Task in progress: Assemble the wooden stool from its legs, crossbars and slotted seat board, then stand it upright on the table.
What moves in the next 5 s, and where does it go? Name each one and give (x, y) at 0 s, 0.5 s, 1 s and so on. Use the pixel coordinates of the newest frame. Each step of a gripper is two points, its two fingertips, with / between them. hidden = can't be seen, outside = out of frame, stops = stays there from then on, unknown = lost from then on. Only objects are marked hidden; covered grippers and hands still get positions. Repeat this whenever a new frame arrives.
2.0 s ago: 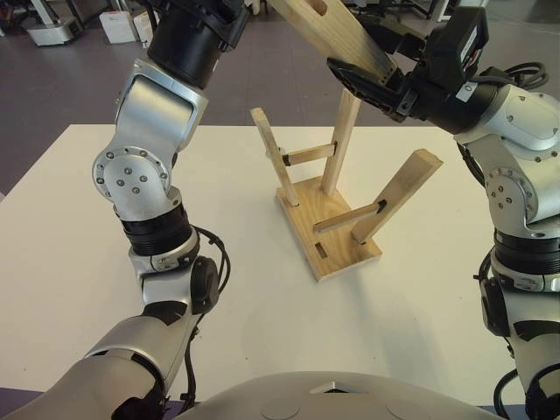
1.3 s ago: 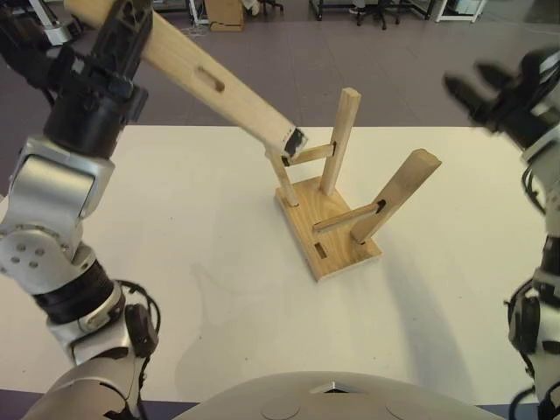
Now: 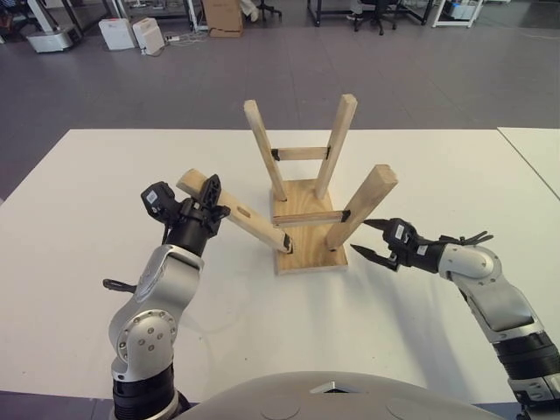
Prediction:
wooden stool leg: (236, 211) (225, 212) (238, 208) (231, 206) (237, 202) (242, 199) (270, 200) (271, 202) (270, 202) (266, 201) (262, 237)
wooden stool with slotted seat: (312, 192) (297, 194) (294, 194) (283, 191) (287, 188) (291, 186) (311, 186) (312, 187) (311, 187) (309, 186) (291, 205)
left gripper: (216, 174)/(198, 186) (207, 173)/(187, 184) (234, 171)/(213, 178) (229, 170)/(208, 178) (235, 166)/(213, 173) (242, 163)/(219, 169) (287, 129)/(250, 128) (300, 111)/(267, 100) (287, 85)/(254, 72) (256, 53)/(221, 45) (212, 169)/(185, 156)
right gripper: (350, 244)/(363, 221) (328, 261)/(335, 236) (325, 253)/(334, 228) (348, 213)/(365, 192) (310, 184)/(318, 187) (271, 155)/(272, 182) (291, 129)/(288, 158) (328, 117)/(346, 113) (355, 109)/(378, 96) (375, 104)/(394, 99) (363, 203)/(377, 190)

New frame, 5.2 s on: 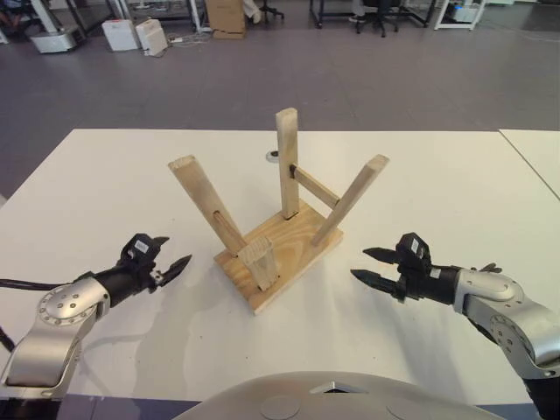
wooden stool leg: (261, 262) (255, 242) (251, 233) (251, 204) (253, 170) (252, 171) hidden hidden hidden hidden hidden
wooden stool with slotted seat: (279, 219) (297, 207) (305, 206) (307, 201) (303, 196) (301, 191) (304, 175) (306, 174) (309, 185) (311, 195) (315, 199)
left gripper: (192, 255)/(170, 238) (235, 253)/(216, 234) (239, 260)/(221, 242) (238, 250)/(218, 231) (232, 239)/(215, 215) (232, 234)/(222, 212) (234, 184)/(223, 177) (223, 156)/(213, 158) (204, 141)/(196, 150) (184, 126)/(178, 142) (164, 150)/(134, 159)
right gripper: (350, 270)/(362, 250) (351, 229)/(361, 208) (359, 249)/(373, 232) (371, 245)/(388, 229) (372, 234)/(388, 212) (364, 235)/(376, 211) (380, 188)/(390, 179) (396, 162)/(401, 164) (412, 150)/(410, 160) (428, 139)/(418, 156) (418, 137)/(433, 148)

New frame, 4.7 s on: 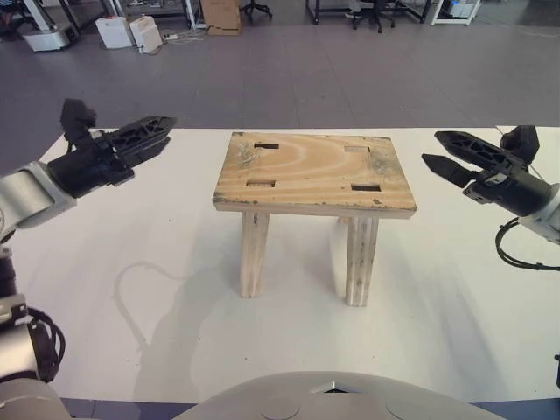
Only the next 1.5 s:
left gripper: (177, 120)/(171, 138) (156, 170)/(109, 173) (167, 158)/(121, 161) (171, 157)/(125, 159)
right gripper: (435, 134)/(422, 155) (406, 139)/(441, 144) (402, 148)/(442, 147) (401, 153)/(438, 148)

